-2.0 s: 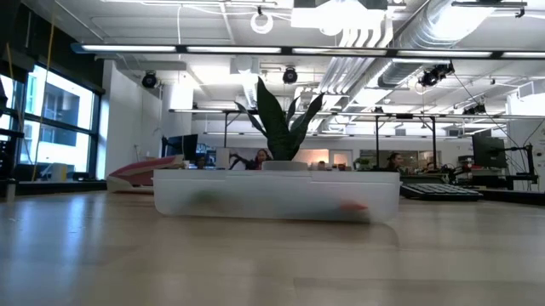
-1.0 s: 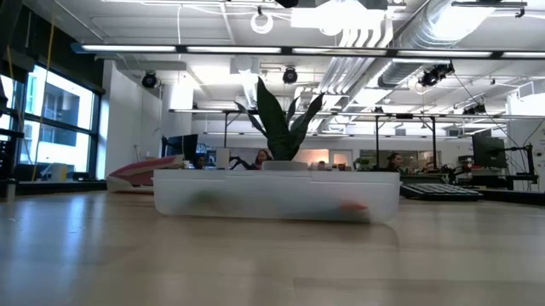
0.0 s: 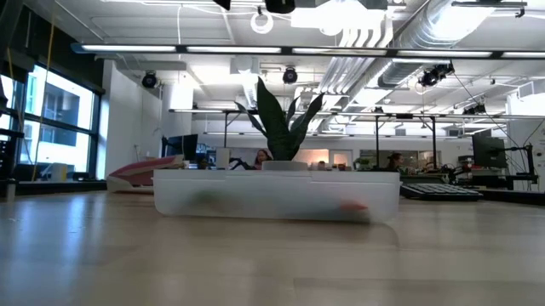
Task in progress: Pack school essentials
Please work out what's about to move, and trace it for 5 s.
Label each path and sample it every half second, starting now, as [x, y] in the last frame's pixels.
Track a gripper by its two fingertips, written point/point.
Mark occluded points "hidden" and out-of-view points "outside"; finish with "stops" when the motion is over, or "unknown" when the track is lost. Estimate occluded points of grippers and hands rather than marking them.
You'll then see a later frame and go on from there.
yellow and green marker box: hidden hidden hidden hidden hidden hidden [373, 3] [411, 11] [356, 23] [301, 34] [285, 84]
robot's left gripper: outside outside outside outside outside outside outside outside outside outside [236, 14]/outside
robot's right gripper: outside outside outside outside outside outside outside outside [359, 16]/[365, 25] [302, 32]/[307, 43] [276, 90]/[283, 101]

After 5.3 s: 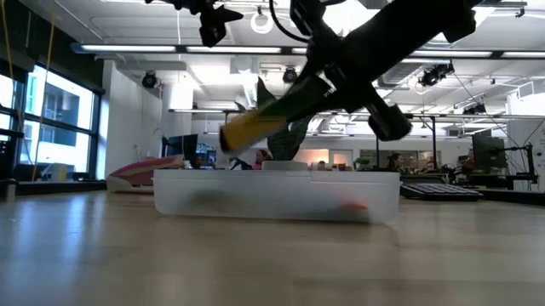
yellow and green marker box: [275, 115] [288, 135] [301, 156] [323, 177] [323, 177] [310, 178] [305, 184] stops
robot's left gripper: [235, 14]/outside [235, 14]/outside [235, 14]/outside [235, 15]/outside [234, 17]/[232, 1] [234, 17]/[232, 1] [234, 17]/[232, 1] [233, 16]/outside [224, 53]/[225, 36] [194, 73]/[199, 57] [142, 108]/[152, 93]
robot's right gripper: [277, 108]/[284, 119] [283, 121]/[303, 144] [303, 125]/[330, 151] [332, 121]/[360, 144] [339, 121]/[369, 145] [327, 120]/[358, 147] [331, 137]/[363, 162] [334, 138]/[366, 162] [357, 94]/[378, 112] [386, 77]/[400, 91] [377, 101]/[388, 115]

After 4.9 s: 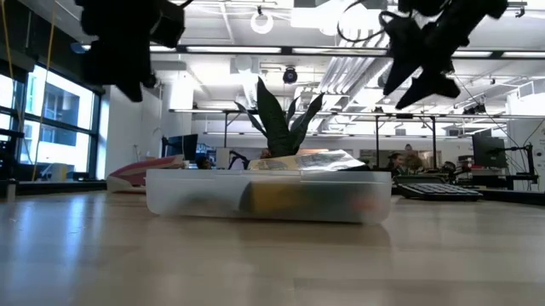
yellow and green marker box: [305, 184] [305, 184] [305, 184] [305, 184] [308, 184] [312, 184] [316, 185] [318, 185] stops
translucent pencil case with teal lid: [269, 196] [269, 196] [269, 196] [269, 196] [272, 196] [276, 196] [280, 194] [282, 187] [283, 181] stops
robot's left gripper: [149, 101]/[158, 86] [112, 143]/[127, 130] [109, 175]/[126, 163] [118, 210]/[135, 199] [145, 212]/[162, 199] [147, 211]/[165, 198] [150, 209]/[168, 195] [152, 209]/[171, 195] [162, 206]/[182, 193] stops
robot's right gripper: [383, 96]/[395, 108] [361, 129]/[373, 145] [346, 161]/[360, 176] [336, 175]/[350, 191] [327, 165]/[340, 184] [328, 161]/[340, 180] [322, 144]/[331, 166] [318, 126]/[324, 149] [317, 109]/[321, 134] [316, 100]/[319, 126] [315, 92]/[317, 118]

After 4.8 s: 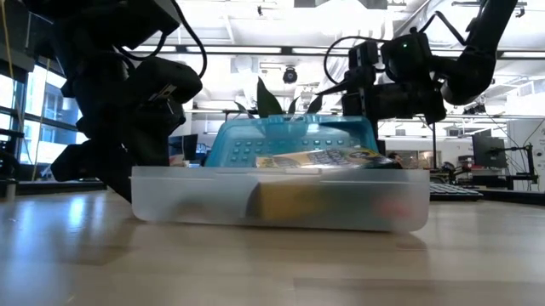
yellow and green marker box: [322, 185] [324, 185] [331, 186] [334, 186] [334, 186] [334, 186] [334, 186] [334, 186] [334, 186] [335, 186] [339, 186]
translucent pencil case with teal lid: [283, 178] [284, 178] [288, 178] [290, 178] [290, 179] [288, 191] [288, 199] stops
robot's left gripper: [166, 205]/[184, 192] [170, 204]/[189, 191] [180, 201]/[198, 188] [175, 206]/[189, 199] [173, 196]/[179, 194] [216, 176]/[216, 176] [210, 184]/[210, 184] [215, 200]/[216, 200] [222, 196]/[222, 196] [229, 200]/[229, 199] [232, 197]/[232, 197]
robot's right gripper: [316, 97]/[319, 123] [316, 87]/[317, 114] [316, 84]/[317, 111] [316, 84]/[317, 111] [316, 83]/[317, 110] [316, 82]/[317, 109] [322, 64]/[321, 91] [348, 92]/[356, 117] [404, 69]/[418, 104] [438, 32]/[459, 81] [429, 67]/[466, 138]

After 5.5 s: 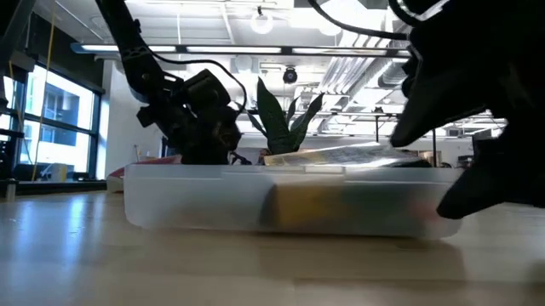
translucent pencil case with teal lid: [295, 200] [297, 195] [297, 175] [295, 162] [291, 144] [286, 150] [284, 168] [284, 180] stops
robot's left gripper: [240, 190]/[240, 190] [243, 181]/[243, 181] [248, 166]/[248, 166] [251, 129]/[251, 129] [248, 119]/[248, 119] [243, 126]/[243, 126] [242, 126]/[242, 126] [242, 109]/[242, 109] [227, 75]/[227, 75] [224, 77]/[224, 77] [215, 135]/[215, 135]
robot's right gripper: [397, 148]/[441, 212] [387, 155]/[434, 214] [375, 154]/[424, 211] [363, 150]/[409, 204] [354, 146]/[397, 198] [361, 93]/[406, 160] [518, 21]/outside [340, 7]/[360, 52] [332, 25]/[332, 27] [348, 62]/[348, 62] [351, 113]/[351, 113]

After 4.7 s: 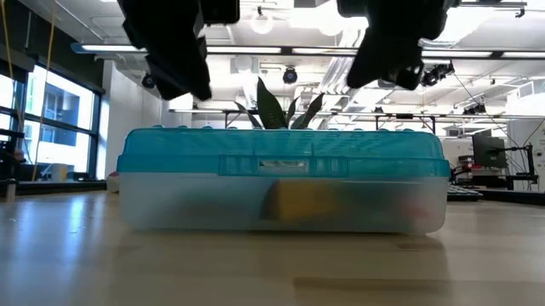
yellow and green marker box: [336, 190] [339, 190] [335, 190] [345, 190] [355, 190] [361, 190] stops
translucent pencil case with teal lid: [284, 180] [286, 181] [282, 182] [292, 182] [303, 183] [309, 183] stops
robot's left gripper: [225, 96]/[225, 96] [217, 143]/[217, 143] [211, 150]/[211, 150] [206, 115]/[206, 115] [210, 18]/[210, 18] [175, 32]/[175, 32] [147, 52]/[147, 52] [138, 61]/[138, 61] [142, 73]/[142, 73] stops
robot's right gripper: [350, 85]/[350, 85] [358, 134]/[358, 134] [369, 163]/[369, 163] [358, 133]/[358, 133] [326, 37]/[326, 37] outside outside outside outside [431, 47]/[431, 47] [423, 88]/[423, 88]

